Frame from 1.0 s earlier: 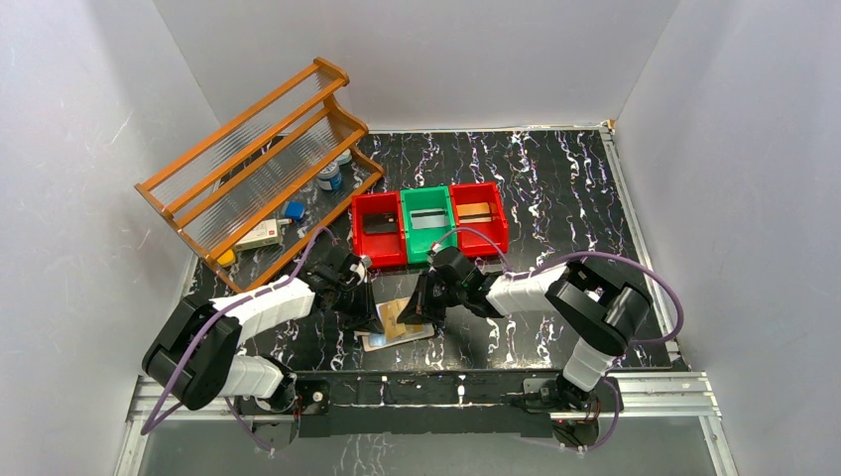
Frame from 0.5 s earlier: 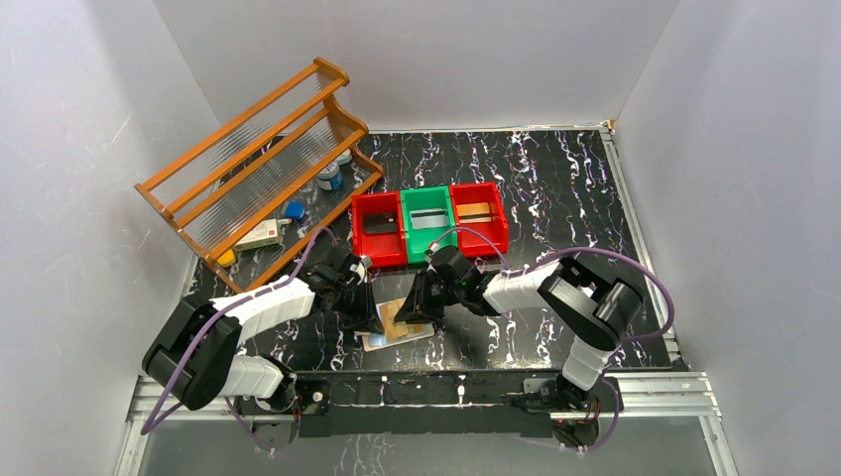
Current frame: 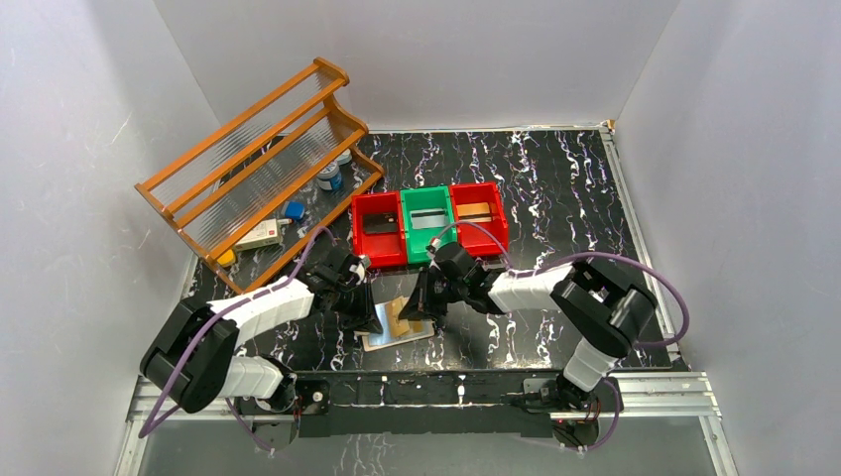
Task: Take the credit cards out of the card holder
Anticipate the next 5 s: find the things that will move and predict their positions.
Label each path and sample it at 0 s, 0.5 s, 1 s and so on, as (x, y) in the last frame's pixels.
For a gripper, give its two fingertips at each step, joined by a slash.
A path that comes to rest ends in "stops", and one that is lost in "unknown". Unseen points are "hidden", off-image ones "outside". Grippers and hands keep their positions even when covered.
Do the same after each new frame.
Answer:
gold credit card: (402, 314) (405, 307) (410, 296) (436, 264) (480, 229) (471, 238) (459, 244) (473, 209) (471, 215) (473, 213) hidden
robot's left gripper: (379, 329)/(381, 329) (371, 325)/(376, 324) (361, 317)/(376, 314) (346, 309)/(371, 302) (345, 311)/(371, 304) (345, 312)/(371, 305) (345, 312)/(371, 305) (344, 312)/(371, 305) (339, 314)/(366, 307) (338, 311)/(366, 303) (338, 307)/(366, 299)
robot's right gripper: (401, 315)/(401, 315) (407, 305)/(407, 305) (415, 293)/(415, 293) (442, 261)/(442, 261) (483, 232)/(483, 232) (469, 239)/(469, 239) (460, 246)/(460, 246) (479, 208)/(479, 208) (482, 215)/(482, 215) (474, 208)/(474, 208) (472, 204)/(472, 204)

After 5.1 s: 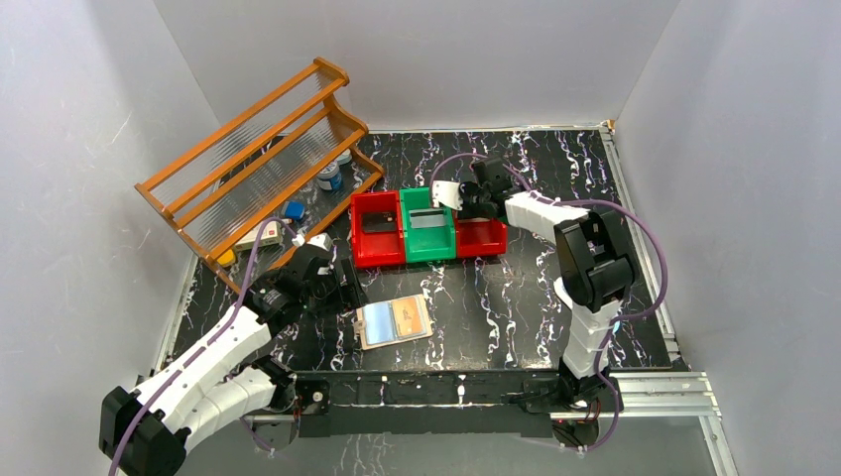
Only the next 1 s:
robot's right gripper: (472, 204)/(472, 204) (471, 216)/(472, 206) (468, 198)/(481, 178)

